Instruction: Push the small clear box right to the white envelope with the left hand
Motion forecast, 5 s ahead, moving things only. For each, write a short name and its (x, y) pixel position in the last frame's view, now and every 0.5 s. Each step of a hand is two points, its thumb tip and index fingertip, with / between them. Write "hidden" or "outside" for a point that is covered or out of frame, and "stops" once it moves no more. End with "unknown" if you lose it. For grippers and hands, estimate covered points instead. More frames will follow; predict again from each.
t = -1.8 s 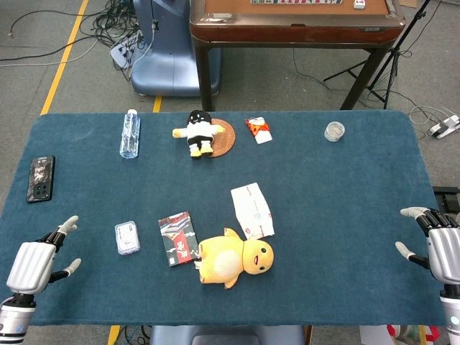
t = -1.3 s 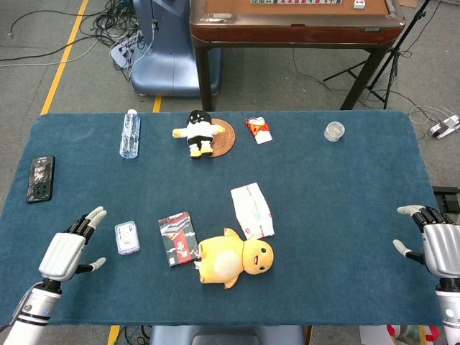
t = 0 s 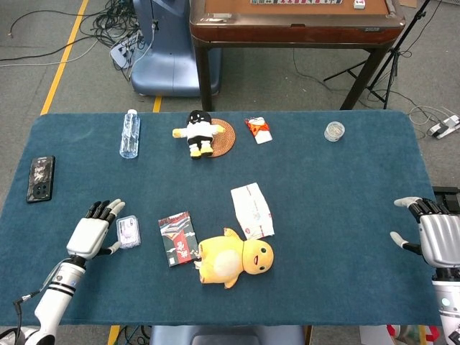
small clear box: (129, 232) (129, 226) (132, 220) (134, 217) (134, 217) (134, 217) (134, 215) (134, 211) (134, 211) (134, 209) (134, 202)
left robot hand: (120, 243)/(124, 203) (118, 234)/(120, 196) (121, 227)/(123, 186) (124, 227)/(128, 183) (132, 232)/(136, 188) (135, 233)/(142, 190) (135, 226)/(143, 182) (134, 219)/(143, 174) (137, 226)/(142, 182) (138, 223)/(143, 180) (140, 215)/(144, 172)
right robot hand: (391, 233)/(395, 203) (389, 234)/(392, 204) (386, 234)/(389, 205) (382, 233)/(385, 203) (384, 232)/(387, 202) (388, 232)/(391, 202) (388, 232)/(392, 203) (387, 232)/(391, 203) stops

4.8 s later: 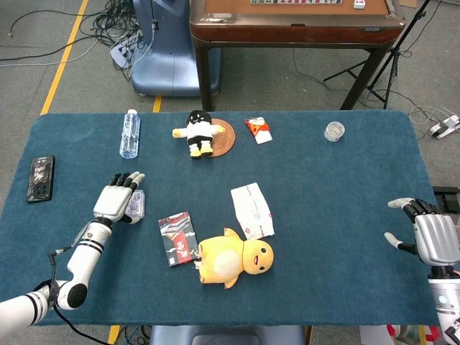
small clear box: (134, 205) (134, 198) (134, 198) (134, 198) (135, 198) (140, 196) (147, 193) (155, 191) stops
left robot hand: (139, 218)/(144, 175) (141, 211)/(145, 167) (125, 211)/(127, 166) (117, 209)/(117, 165) (121, 205)/(123, 162) (129, 200)/(130, 157) (136, 195)/(138, 152) (147, 192)/(152, 149) (150, 191)/(156, 147) (142, 194)/(146, 150) (142, 194)/(144, 151)

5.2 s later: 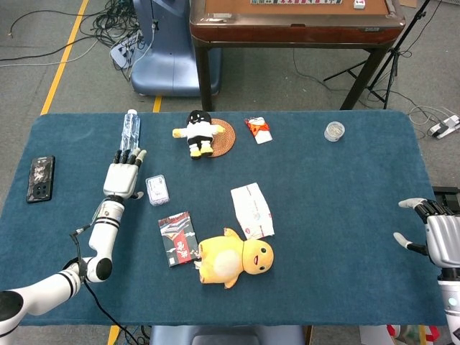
small clear box: (157, 190) (159, 189) (164, 188) (170, 186) (176, 184) (181, 182) stops
left robot hand: (143, 193)/(145, 151) (147, 192)/(151, 149) (152, 190)/(157, 148) (160, 189)/(165, 148) (167, 189)/(172, 147) (173, 188)/(179, 146) (166, 192)/(171, 151) (158, 194)/(161, 165) (158, 191)/(162, 177) (160, 187)/(166, 172) (166, 185)/(172, 170)
right robot hand: (395, 234)/(400, 204) (395, 234)/(399, 204) (395, 235)/(401, 206) (395, 236)/(400, 208) (396, 238)/(401, 209) (396, 236)/(401, 207) (395, 234)/(400, 205) (395, 233)/(401, 204) (397, 232)/(402, 206) (398, 233)/(404, 209) (401, 235)/(407, 211)

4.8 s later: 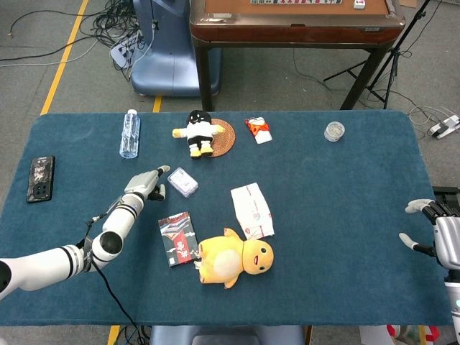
small clear box: (183, 182) (186, 184) (190, 188) (190, 188) (192, 190) (195, 193) (195, 193) (197, 196) (204, 204) stops
left robot hand: (162, 185)/(169, 168) (170, 187)/(178, 172) (177, 189)/(186, 176) (175, 189)/(184, 177) (174, 188)/(183, 176) (178, 192)/(187, 180) (178, 194)/(187, 182) (180, 200)/(190, 188) (188, 208)/(200, 199) (189, 204)/(201, 192) (180, 201)/(190, 189)

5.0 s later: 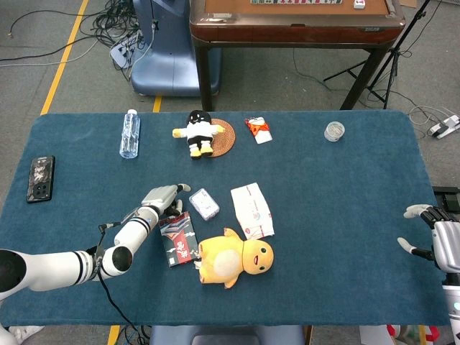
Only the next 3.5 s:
small clear box: (204, 204) (207, 206) (213, 211) (219, 216) (224, 220) stops
left robot hand: (180, 201)/(190, 189) (185, 205)/(195, 194) (193, 208)/(204, 197) (198, 212)/(211, 202) (203, 217)/(217, 208) (191, 204)/(205, 191) (141, 197)/(152, 177) (81, 234)/(80, 195)
right robot hand: (398, 239)/(405, 215) (397, 239)/(402, 215) (397, 239)/(403, 215) (398, 239)/(405, 216) (399, 240)/(405, 217) (397, 239)/(403, 215) (387, 240)/(392, 216) (383, 244)/(386, 219)

